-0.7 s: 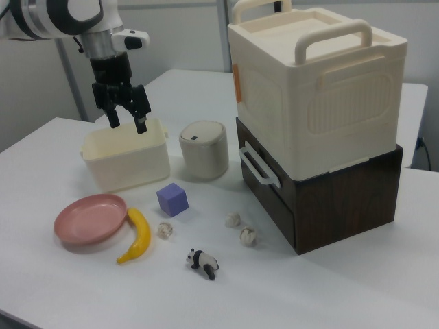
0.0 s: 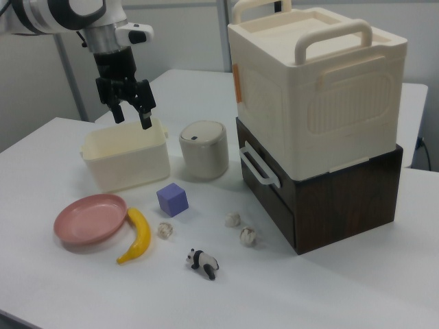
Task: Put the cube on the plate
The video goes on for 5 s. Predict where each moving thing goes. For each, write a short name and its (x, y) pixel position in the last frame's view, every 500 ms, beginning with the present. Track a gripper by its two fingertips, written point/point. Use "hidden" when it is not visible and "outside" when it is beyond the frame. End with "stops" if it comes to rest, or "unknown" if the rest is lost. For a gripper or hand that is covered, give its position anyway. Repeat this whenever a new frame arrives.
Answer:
gripper: (147, 127)/(122, 122) (147, 127)/(121, 123) (145, 130)/(118, 126) (143, 132)/(116, 128) (148, 139)/(122, 135) (151, 146)/(130, 139) (152, 147)/(130, 140) (150, 158)/(137, 153) (157, 165)/(146, 161) (167, 176)/(145, 170) (174, 182)/(158, 172)

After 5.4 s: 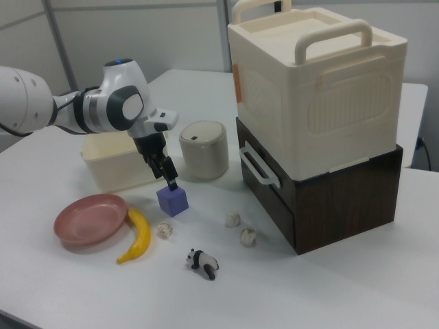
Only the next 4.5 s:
purple cube: (172, 199) (173, 200) (161, 192) (147, 182) (117, 186) (90, 198) (91, 206) (92, 214) (92, 219) (92, 219)
gripper: (174, 189)/(160, 178) (180, 205)/(167, 195) (178, 207)/(169, 201) (164, 187)/(156, 183) (115, 189)/(105, 187) (91, 205)/(82, 204) (93, 201)/(79, 199) (109, 178)/(95, 176) (150, 141)/(135, 133) (158, 120)/(139, 109)

